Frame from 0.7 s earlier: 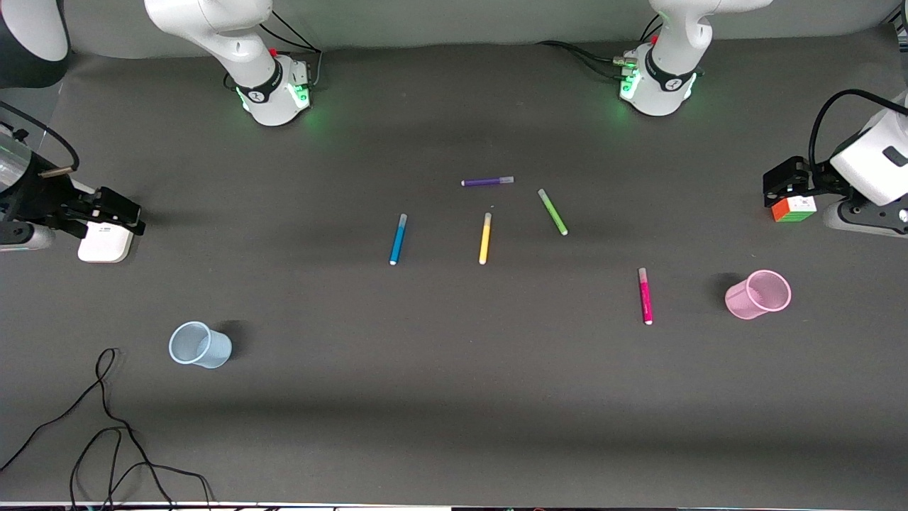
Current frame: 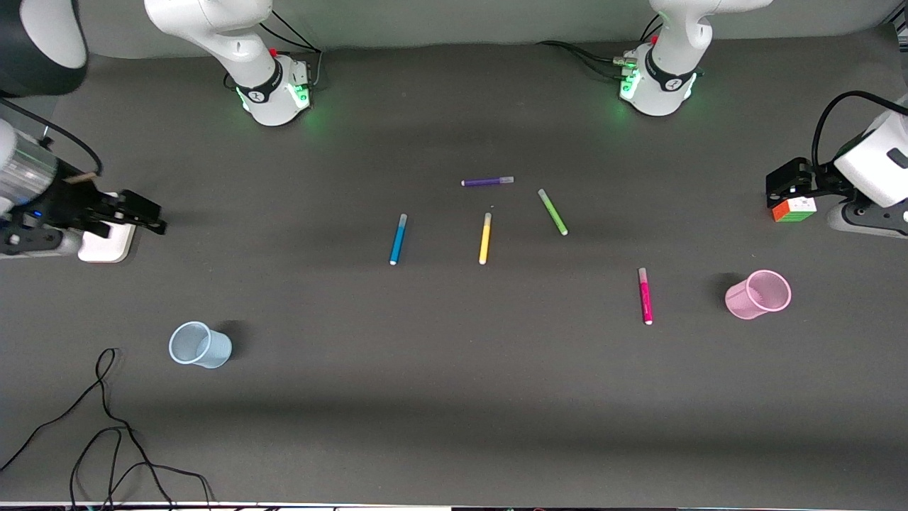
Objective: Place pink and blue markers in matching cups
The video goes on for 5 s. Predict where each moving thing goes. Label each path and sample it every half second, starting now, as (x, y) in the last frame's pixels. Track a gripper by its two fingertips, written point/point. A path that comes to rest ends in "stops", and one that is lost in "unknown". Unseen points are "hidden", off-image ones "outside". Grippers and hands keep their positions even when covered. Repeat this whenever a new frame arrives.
blue marker: (399, 240) (399, 240) (399, 240) (399, 240) (399, 240) (399, 240) (399, 240) (397, 241) (394, 244) (379, 261) (294, 299)
pink marker: (645, 295) (645, 295) (645, 295) (645, 295) (645, 295) (645, 295) (644, 295) (644, 297) (647, 301) (673, 312) (757, 304)
robot's left gripper: (772, 203)/(837, 210) (769, 204)/(834, 212) (744, 205)/(802, 213) (691, 251)/(739, 255) (647, 274)/(687, 278) (627, 281)/(664, 285) (634, 285)/(650, 286) (637, 290)/(648, 291) (640, 294)/(646, 294) (669, 303)/(676, 304) (769, 296)/(778, 299)
robot's right gripper: (111, 234)/(161, 231) (204, 264)/(247, 263) (299, 272)/(339, 273) (347, 267)/(383, 270) (380, 258)/(414, 259) (381, 254)/(414, 255) (390, 252)/(405, 252) (394, 251)/(401, 252) (391, 255)/(397, 256) (372, 272)/(379, 273) (284, 314)/(291, 317)

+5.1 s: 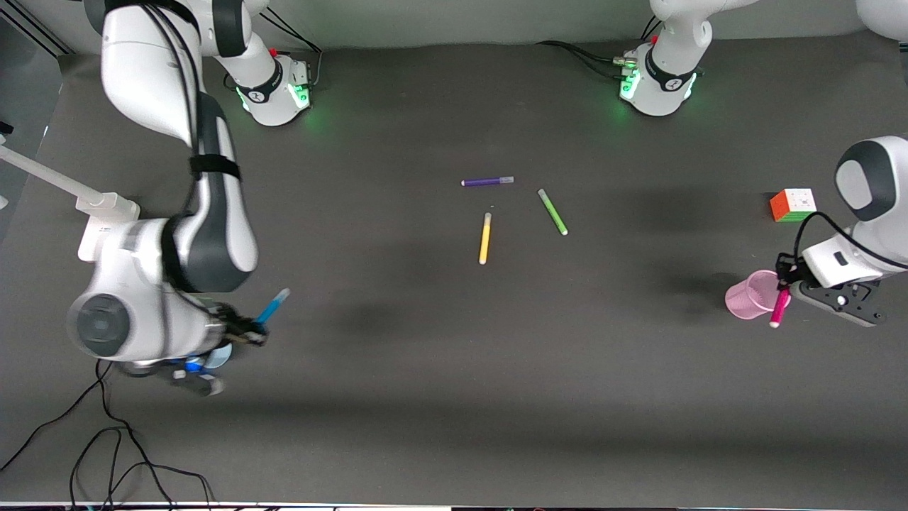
blue marker: (268, 311) (201, 349) (177, 361) (189, 354) (194, 351) stops
pink marker: (782, 301) (805, 290) (791, 280) (779, 282) (774, 283) stops
robot's left gripper: (780, 288)/(789, 291) (813, 280)/(820, 285) (805, 257)/(811, 263) (805, 264)/(812, 269) (796, 273)/(802, 279) (785, 276)/(796, 285) (803, 284)/(824, 300) (793, 270)/(852, 301) (768, 243)/(830, 250) (763, 233)/(824, 239) (754, 221)/(817, 227)
robot's right gripper: (255, 323)/(262, 326) (173, 365)/(180, 370) (142, 373)/(148, 377) (161, 366)/(168, 369) (165, 358)/(172, 361) (154, 352)/(179, 362) (136, 349)/(177, 366) (107, 310)/(152, 321) (60, 252)/(111, 256) (49, 227)/(100, 229) (82, 221)/(129, 222)

